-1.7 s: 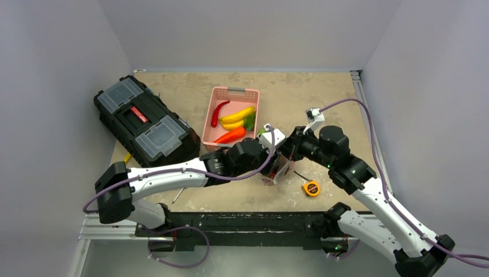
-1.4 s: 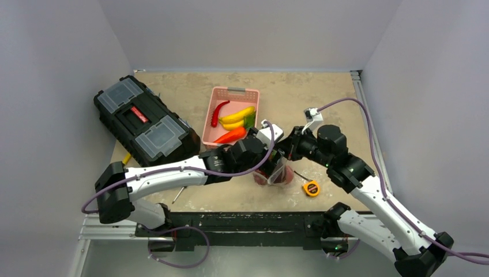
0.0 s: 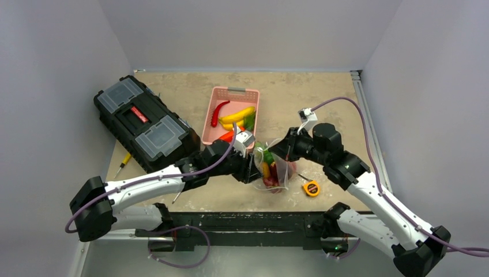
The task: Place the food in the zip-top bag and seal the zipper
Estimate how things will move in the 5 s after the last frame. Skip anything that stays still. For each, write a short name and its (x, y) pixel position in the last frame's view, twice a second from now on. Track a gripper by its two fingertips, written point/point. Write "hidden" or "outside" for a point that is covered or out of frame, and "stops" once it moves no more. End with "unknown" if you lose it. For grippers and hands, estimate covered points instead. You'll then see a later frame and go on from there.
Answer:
polka-dot zip-top bag with food: (274, 168) (272, 169) (271, 171) (269, 171) (268, 168) (267, 166) (264, 171) (256, 176) (252, 178) stops
robot's left gripper: (257, 170)/(263, 175) (259, 173)/(259, 174) (257, 170)/(257, 170) (257, 162)/(258, 162) (256, 160)/(256, 160) (254, 158)/(254, 157) (227, 147)/(243, 152) (229, 136)/(242, 150) (245, 137)/(250, 150) (246, 144)/(246, 145) (237, 144)/(237, 144)
robot's right gripper: (271, 148)/(271, 148) (274, 151)/(276, 151) (263, 165)/(272, 159) (251, 178)/(265, 161) (249, 181)/(266, 164) (260, 171)/(263, 169) (261, 159)/(262, 159) (254, 170)/(254, 169) (252, 171)/(253, 170) (249, 169)/(259, 158) (237, 152)/(257, 139)

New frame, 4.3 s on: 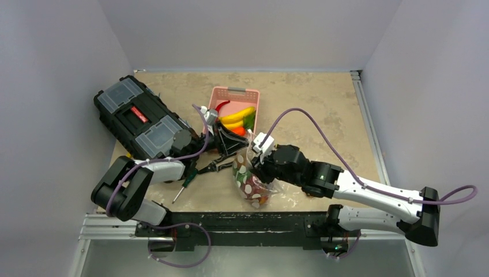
polka-dot zip-top bag with food: (253, 178) (251, 174) (247, 177) (245, 178) (243, 176) (243, 170) (244, 165) (245, 164) stops
robot's left gripper: (247, 140)/(248, 143) (239, 143)/(240, 143) (233, 147)/(233, 147) (227, 144)/(227, 144) (225, 144)/(225, 144) (219, 144)/(225, 144) (208, 133)/(224, 141) (216, 124)/(226, 134) (225, 133)/(230, 145) (237, 137)/(237, 142) (236, 141)/(236, 142)
robot's right gripper: (250, 169)/(254, 165) (243, 159)/(262, 145) (234, 148)/(248, 139) (225, 156)/(243, 143) (225, 164)/(242, 149) (243, 151)/(244, 150) (248, 149)/(249, 148) (247, 152)/(248, 151) (250, 152)/(250, 152) (249, 152)/(250, 151) (248, 151)/(256, 140)

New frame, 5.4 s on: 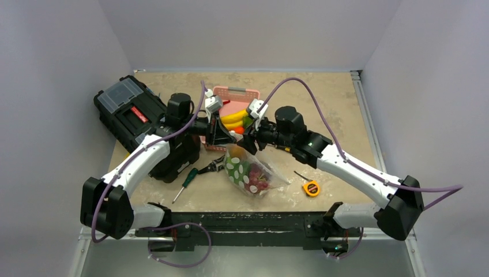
robot's right gripper: (237, 143)/(244, 131) (245, 138)/(245, 137) (244, 141)/(245, 141) (243, 143)/(243, 143) (243, 144)/(244, 141) (236, 136)/(240, 130) (233, 134)/(235, 131) (234, 134)/(235, 133) (238, 135)/(239, 134) (242, 141)/(243, 140) (250, 147)/(251, 146)

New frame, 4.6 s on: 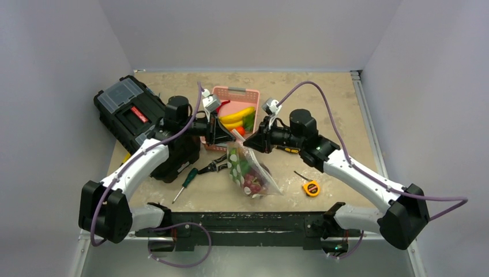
polka-dot zip-top bag with food: (250, 168) (248, 163) (244, 160) (240, 157) (240, 157) (239, 156) (239, 156) (240, 154) (242, 152) (270, 135) (307, 108)
robot's left gripper: (235, 138)/(235, 138) (229, 135)/(229, 135) (217, 130)/(217, 131) (214, 130)/(214, 130) (212, 129)/(212, 129) (212, 129)/(212, 129) (213, 129)/(213, 129) (212, 128)/(214, 130) (197, 117)/(215, 127) (183, 113)/(206, 123) (180, 114)/(204, 123)
robot's right gripper: (244, 143)/(245, 141) (252, 148)/(253, 147) (262, 153)/(263, 151) (270, 160)/(271, 159) (270, 164)/(279, 158) (248, 143)/(262, 135) (232, 142)/(241, 137) (235, 138)/(236, 137) (244, 135)/(245, 135) (275, 119)/(275, 119) (319, 90)/(320, 90)

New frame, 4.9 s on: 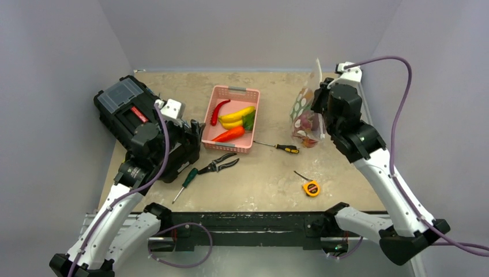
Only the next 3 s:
polka-dot zip-top bag with food: (308, 109) (300, 94) (312, 101) (315, 104) stops
robot's left gripper: (180, 114)/(204, 123) (183, 115)/(206, 125) (184, 116)/(207, 126) (184, 116)/(207, 126) (186, 116)/(208, 127) (175, 115)/(200, 124) (144, 126)/(172, 133)
robot's right gripper: (317, 91)/(318, 91) (308, 79)/(309, 79) (335, 99)/(336, 100) (338, 106)/(347, 116) (326, 88)/(344, 100) (301, 101)/(324, 102) (320, 112)/(345, 112)

